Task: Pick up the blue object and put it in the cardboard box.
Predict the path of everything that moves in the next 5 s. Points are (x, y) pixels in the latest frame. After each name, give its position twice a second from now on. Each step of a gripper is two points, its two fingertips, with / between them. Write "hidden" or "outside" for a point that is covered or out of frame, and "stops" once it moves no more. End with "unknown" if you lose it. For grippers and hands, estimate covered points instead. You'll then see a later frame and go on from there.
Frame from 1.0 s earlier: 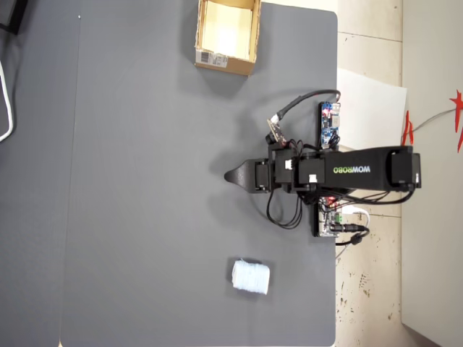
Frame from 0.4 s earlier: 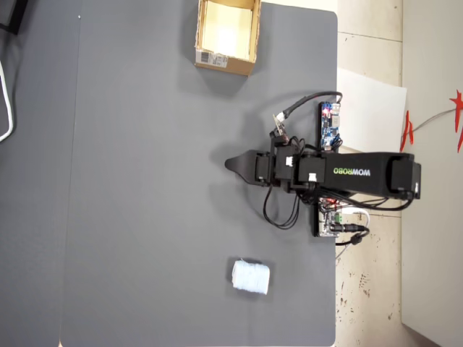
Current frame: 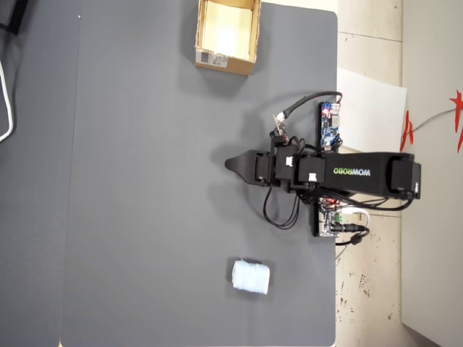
light blue thread spool: (250, 277) (250, 277) (250, 277) (250, 277) (250, 277) (250, 277) (250, 277) (250, 277) (250, 275) (227, 278) (203, 249)
black robot gripper: (225, 164)/(227, 165) (225, 164)/(227, 165) (224, 164)/(226, 165) (220, 188)/(223, 188) (216, 212)/(219, 211) (233, 254)/(236, 241) (253, 282)/(254, 256) (255, 299)/(254, 265) (252, 288)/(253, 264) (226, 293)/(232, 269) (191, 255)/(203, 245)

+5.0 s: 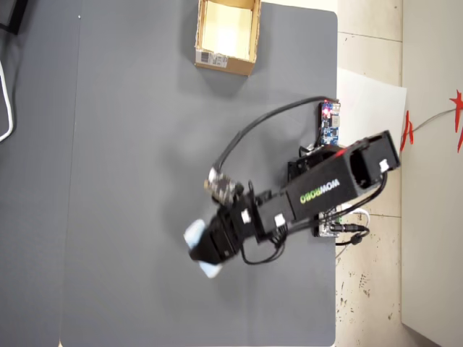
light blue thread spool: (203, 249) (184, 154) (229, 33) (220, 19) (221, 23) stops
black robot gripper: (191, 255)/(203, 245) (171, 142)/(184, 150) (226, 9)/(229, 45) (227, 1)/(229, 32) (215, 9)/(219, 42) (204, 70)/(211, 94) (206, 139)/(212, 147) (219, 164)/(222, 166) (224, 170)/(226, 170) stops

